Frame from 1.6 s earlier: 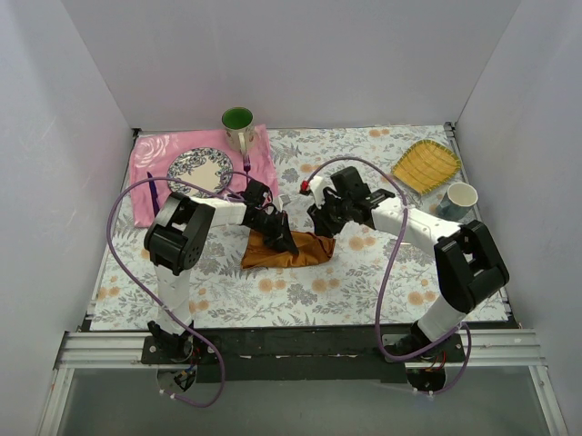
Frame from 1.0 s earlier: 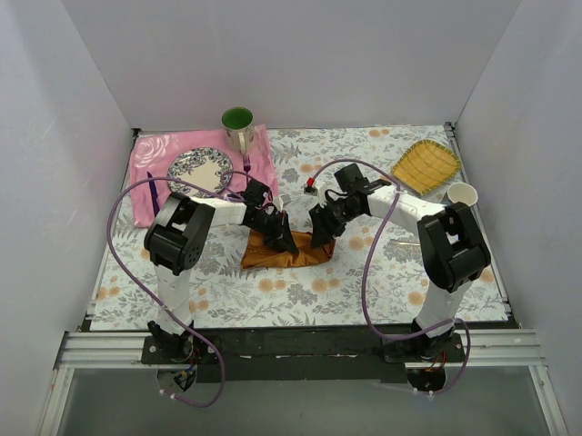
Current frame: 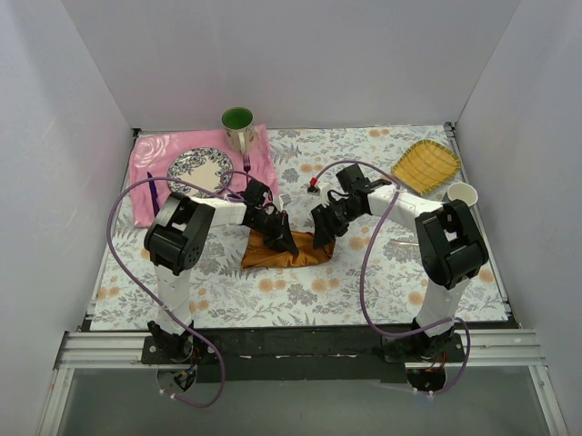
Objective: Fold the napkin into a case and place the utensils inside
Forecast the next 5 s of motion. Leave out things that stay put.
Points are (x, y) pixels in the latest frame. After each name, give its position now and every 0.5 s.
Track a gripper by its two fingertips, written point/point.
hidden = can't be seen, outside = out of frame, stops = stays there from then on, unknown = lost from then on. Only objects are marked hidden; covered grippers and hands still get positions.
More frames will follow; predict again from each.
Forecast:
robot's left gripper: (298, 254)/(299, 253) (298, 254)/(299, 253) (297, 252)/(301, 250) (299, 246)/(306, 244) (306, 245)/(310, 244) (308, 246)/(310, 246) (308, 249)/(310, 248) (309, 250)/(310, 250) (308, 252)/(309, 251) (308, 249)/(309, 248) (306, 246)/(307, 245)
robot's right gripper: (313, 247)/(319, 242) (315, 248)/(317, 246) (316, 246)/(316, 246) (317, 245)/(317, 245) (318, 243)/(318, 243) (318, 241)/(318, 241) (317, 241)/(320, 239) (318, 231)/(321, 227) (316, 233)/(319, 229) stops

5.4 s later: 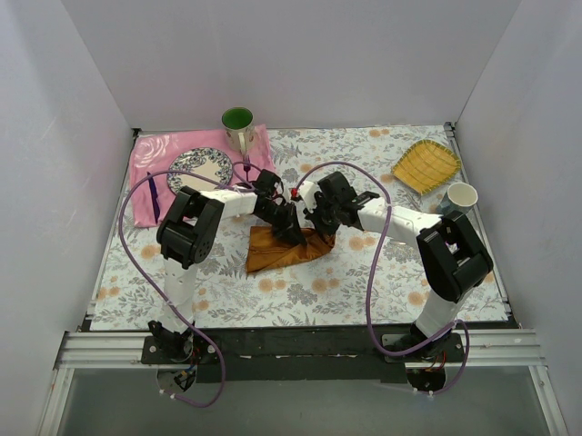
robot's right gripper: (317, 230)/(317, 230) (315, 231)/(315, 231) (315, 231)/(315, 231) (313, 229)/(320, 219) (315, 240)/(321, 231) (319, 236)/(319, 236) (317, 236)/(322, 228) (315, 225)/(318, 221) (317, 235)/(320, 230) (318, 229)/(321, 223) (321, 225)/(321, 225)

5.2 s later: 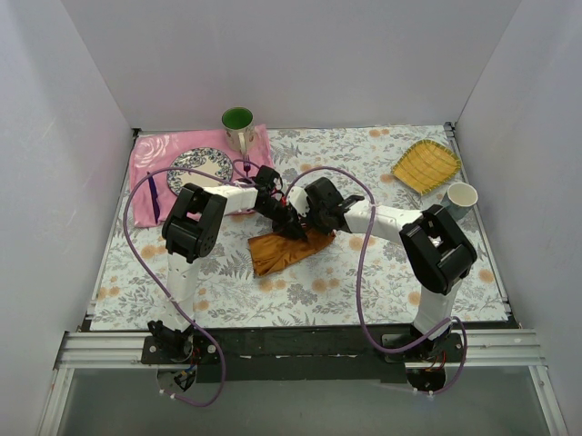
robot's left gripper: (306, 239)/(307, 238) (307, 233)/(309, 232) (306, 236)/(307, 235) (306, 236)/(307, 235) (306, 235)/(307, 234) (310, 231)/(311, 230) stops
robot's right gripper: (320, 225)/(320, 225) (318, 225)/(318, 225) (318, 224)/(318, 224) (317, 221)/(317, 221) (316, 224)/(316, 224) (319, 226)/(319, 226) (319, 225)/(319, 225) (315, 223)/(319, 215) (311, 226)/(317, 215) (316, 230)/(322, 218) (318, 224)/(322, 213)

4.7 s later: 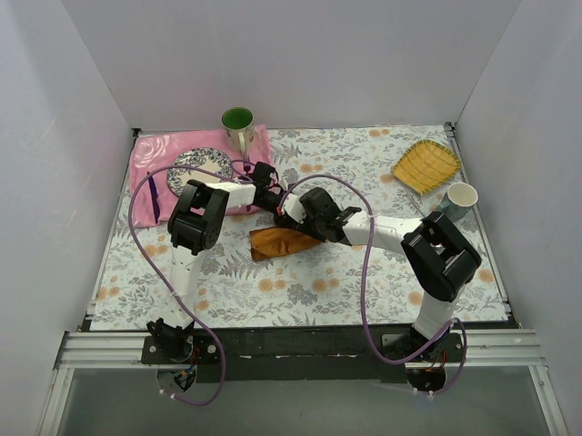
robot's left gripper: (307, 229)/(308, 228) (307, 229)/(308, 228) (303, 230)/(307, 226) (299, 234)/(301, 232) (300, 231)/(301, 230) (300, 228)/(301, 227) (298, 228)/(299, 227) (297, 229)/(298, 228) (297, 229)/(298, 228) (295, 229)/(300, 225) (286, 233)/(295, 228)
robot's right gripper: (317, 229)/(323, 217) (319, 221)/(320, 217) (319, 221)/(319, 221) (319, 222)/(319, 222) (318, 222)/(318, 222) (317, 221)/(317, 221) (309, 222)/(317, 205) (306, 223)/(319, 200) (313, 223)/(320, 211) stops

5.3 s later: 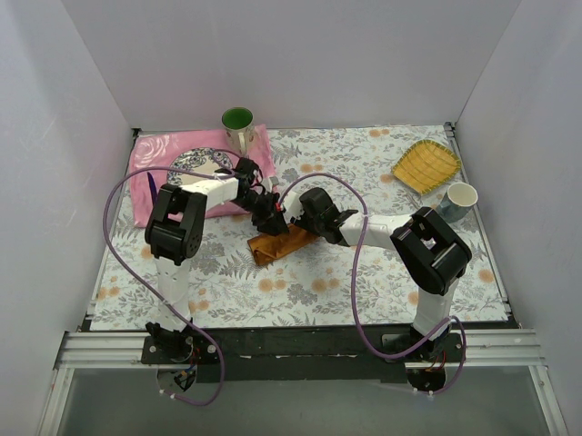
robot's left gripper: (283, 236)/(289, 232) (281, 233)/(282, 232) (275, 231)/(276, 231) (275, 232)/(276, 231) (276, 232)/(277, 231) (278, 234)/(280, 234) (281, 238)/(282, 238) (282, 237)/(283, 236) (283, 231)/(284, 231) stops
robot's right gripper: (314, 222)/(318, 213) (313, 222)/(318, 213) (310, 223)/(318, 208) (290, 222)/(295, 208) (291, 217)/(295, 212) (285, 220)/(289, 214) (285, 224)/(288, 221) (286, 224)/(286, 224) (287, 224)/(287, 224) (287, 224)/(287, 224) (288, 216)/(288, 216)

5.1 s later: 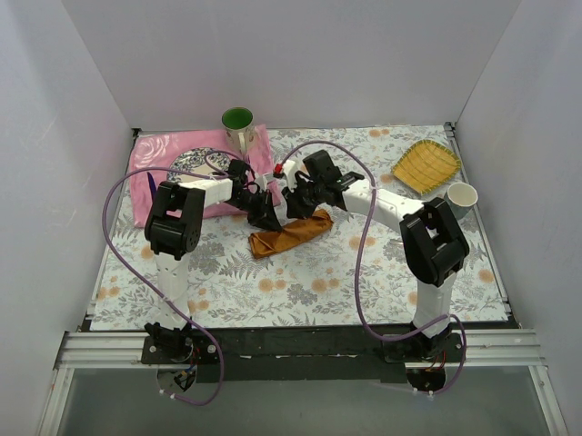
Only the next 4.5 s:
robot's left gripper: (280, 231)/(281, 231) (280, 231)/(282, 231) (260, 210)/(266, 206) (273, 230)/(274, 229) (271, 243)/(272, 242) stops
robot's right gripper: (288, 216)/(288, 216) (297, 235)/(297, 235) (296, 234)/(296, 234) (295, 233)/(295, 233) (293, 234)/(296, 232) (289, 223)/(290, 222) (307, 222)/(307, 221) (297, 217)/(300, 213) (306, 213)/(309, 212) (306, 216)/(310, 216)

